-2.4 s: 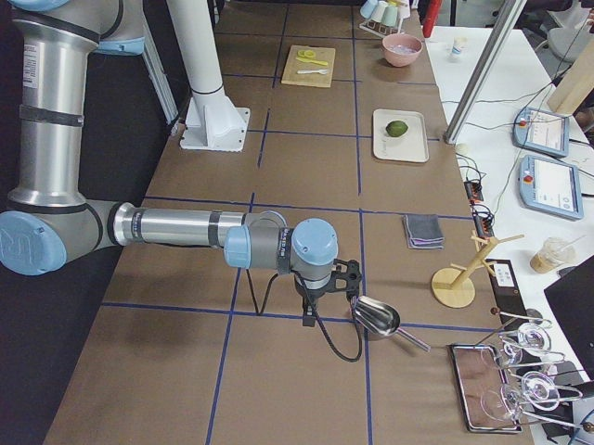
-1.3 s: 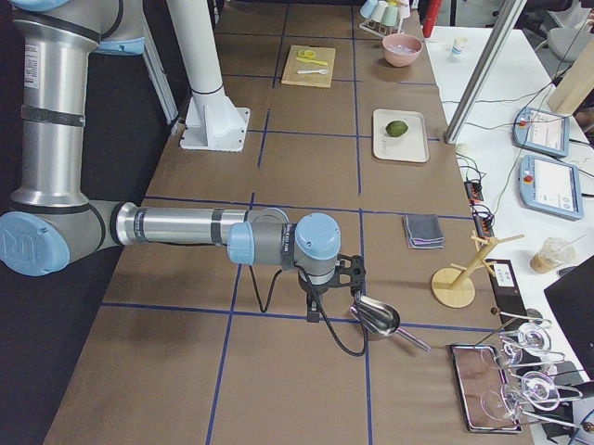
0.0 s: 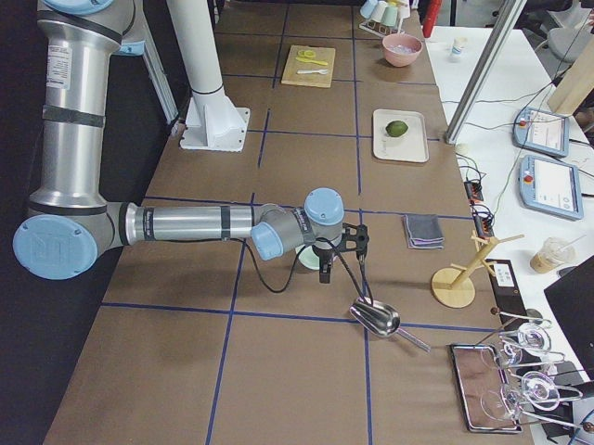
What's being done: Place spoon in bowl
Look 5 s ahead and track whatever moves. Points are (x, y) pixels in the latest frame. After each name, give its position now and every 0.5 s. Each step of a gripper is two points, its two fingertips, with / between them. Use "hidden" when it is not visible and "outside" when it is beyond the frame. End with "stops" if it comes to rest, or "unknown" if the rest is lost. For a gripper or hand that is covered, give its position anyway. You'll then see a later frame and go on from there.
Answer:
light green bowl: (316, 253) (316, 253) (316, 253) (317, 253) (318, 248) (325, 195) (329, 144) (316, 113) (316, 117) (316, 121) (316, 124)
robot's right gripper: (328, 249)/(326, 277) (322, 248)/(321, 274) (320, 255)/(319, 280) (318, 259)/(317, 278) (317, 263)/(317, 264) (323, 214)/(323, 215) (325, 154)/(325, 155) (313, 124)/(313, 125) (313, 129)/(313, 130) (314, 131)/(313, 132) (314, 129)/(313, 135)

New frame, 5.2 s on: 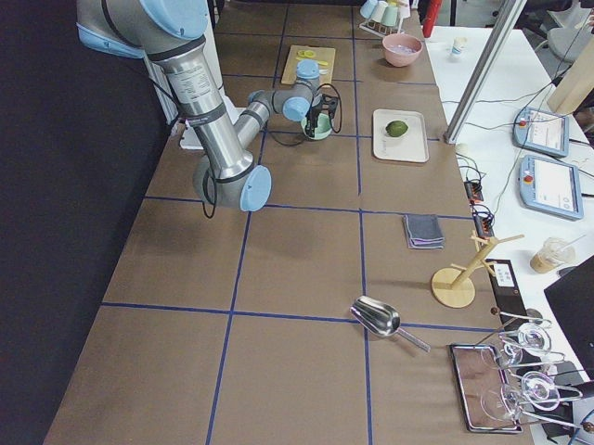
robot's left gripper: outside outside outside (327, 10)/(327, 18) (323, 42)/(324, 51) (320, 58)/(320, 67) (319, 65)/(318, 73) (318, 66)/(317, 74) stops
robot's right gripper: (315, 127)/(312, 136) (316, 120)/(311, 137) (322, 120)/(317, 137) (329, 125)/(326, 143) (339, 142)/(340, 161) (343, 173)/(349, 194) (343, 184)/(349, 206) stops

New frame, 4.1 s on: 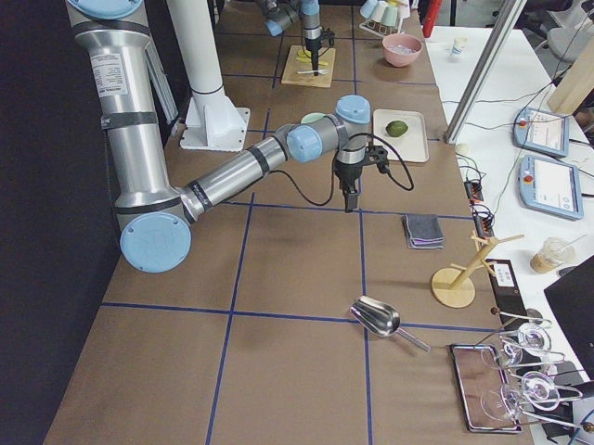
white spoon: (314, 71) (313, 70) (312, 68) (312, 72) (312, 87) (313, 106) (312, 113) (311, 120) (310, 126) stops
robot's left gripper: (316, 67)/(316, 75) (316, 70)/(316, 74) (316, 70)/(316, 71) (314, 66)/(314, 68) (315, 89)/(315, 91) (314, 107)/(315, 109) (310, 115)/(311, 117) (309, 115)/(311, 120) (309, 108)/(313, 120) (317, 97)/(321, 108) (337, 56)/(337, 66)
robot's right gripper: (343, 190)/(348, 211) (343, 190)/(348, 211) (342, 188)/(348, 210) (342, 189)/(347, 210) (341, 191)/(346, 213) (340, 193)/(345, 214) (339, 193)/(344, 215) (339, 193)/(344, 214) (339, 192)/(344, 214) (339, 194)/(344, 216) (336, 220)/(344, 245)

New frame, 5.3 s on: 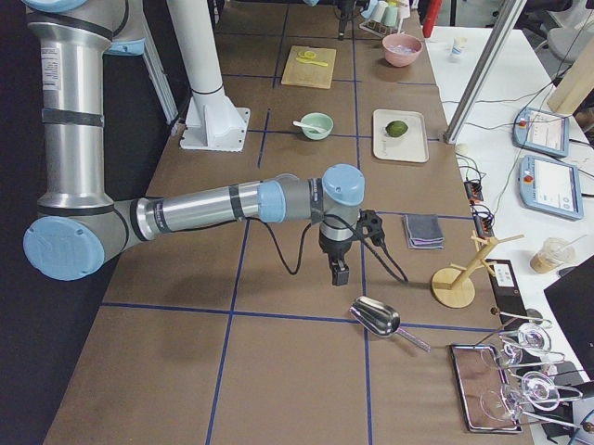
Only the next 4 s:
robot's left gripper: (342, 30)/(340, 39) (343, 0)/(339, 8) outside outside stops
robot's right gripper: (327, 253)/(336, 282) (322, 283)/(328, 316) (323, 282)/(329, 316) (323, 282)/(328, 316) (323, 283)/(328, 317) (321, 287)/(326, 321) (322, 288)/(325, 323) (328, 290)/(329, 324) (330, 289)/(330, 324)

